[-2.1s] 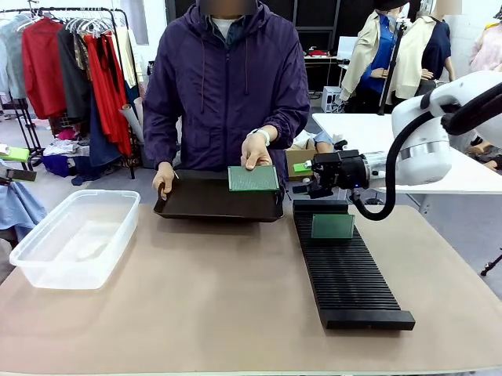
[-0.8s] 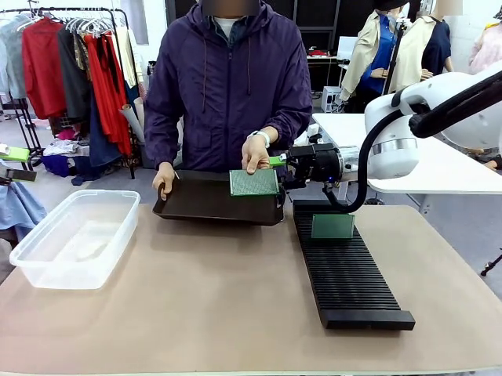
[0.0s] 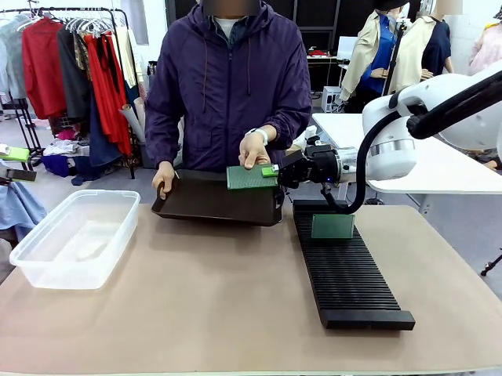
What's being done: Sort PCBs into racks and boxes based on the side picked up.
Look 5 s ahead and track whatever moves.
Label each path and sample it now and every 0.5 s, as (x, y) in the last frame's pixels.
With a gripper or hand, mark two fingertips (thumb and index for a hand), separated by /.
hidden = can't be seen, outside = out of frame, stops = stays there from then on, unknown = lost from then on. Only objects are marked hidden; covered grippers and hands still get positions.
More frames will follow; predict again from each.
green circuit board: (253, 176) (248, 178) (249, 178) (249, 178) (250, 179) (250, 179) (250, 179) (250, 179) (258, 176) (279, 184) (307, 200)
hand on the right: (248, 167)/(242, 168) (244, 168)/(239, 169) (253, 172)/(252, 177) (263, 177)/(265, 185) (272, 182)/(278, 193) (273, 189)/(279, 194) (274, 197)/(280, 194) (274, 198)/(280, 195) (276, 197)/(282, 193) (279, 195)/(285, 192) (284, 191)/(289, 189)
robot's right gripper: (262, 176)/(262, 173) (258, 177)/(258, 176) (259, 177)/(259, 176) (259, 177)/(259, 176) (260, 177)/(260, 176) (260, 177)/(260, 176) (260, 177)/(260, 176) (260, 177)/(260, 176) (264, 175)/(264, 175) (291, 181)/(291, 181) (325, 204)/(325, 204)

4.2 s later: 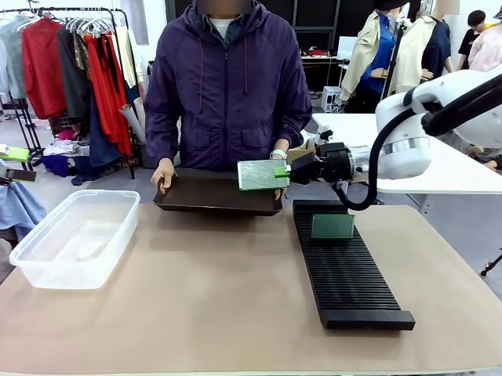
green circuit board: (263, 175) (290, 191) (318, 207) (346, 222) (345, 228) (344, 234) (343, 239) (346, 242) (351, 256) (351, 258) (350, 262)
hand on the left: (166, 187)/(156, 186) (168, 186)/(158, 185) (170, 186)/(161, 184) (173, 185)/(163, 183) stops
hand on the right: (277, 197)/(283, 193) (281, 193)/(287, 191) (285, 190)/(290, 188) (289, 186)/(294, 186) stops
robot's right gripper: (273, 173)/(274, 173) (305, 190)/(305, 190) (340, 209)/(340, 209) (356, 223)/(357, 222) (353, 236)/(354, 236) (353, 238)/(354, 239) (353, 239)/(353, 239) (358, 241)/(359, 242) (362, 255)/(362, 255) (362, 257)/(362, 258) (361, 260)/(361, 261)

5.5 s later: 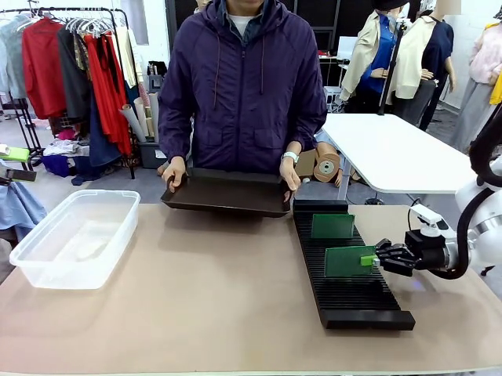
robot's right gripper: (360, 260)/(360, 260) (358, 261)/(358, 262) (358, 263)/(358, 263) (358, 263)/(359, 263) (358, 263)/(359, 263) (358, 263)/(358, 263) (358, 263)/(359, 263) (360, 266)/(360, 267) (359, 266)/(359, 267) (357, 265)/(359, 267) (356, 259)/(364, 271)

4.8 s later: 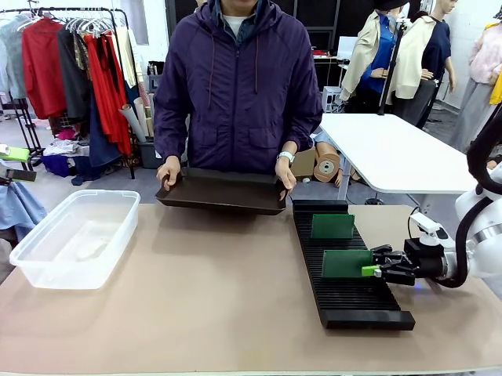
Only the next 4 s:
robot's right gripper: (356, 262)/(362, 270) (357, 254)/(368, 270) (357, 252)/(369, 269) (357, 252)/(369, 269) (357, 252)/(369, 269) (358, 245)/(370, 262) (365, 216)/(382, 228) (371, 207)/(395, 197) (382, 190)/(406, 170)

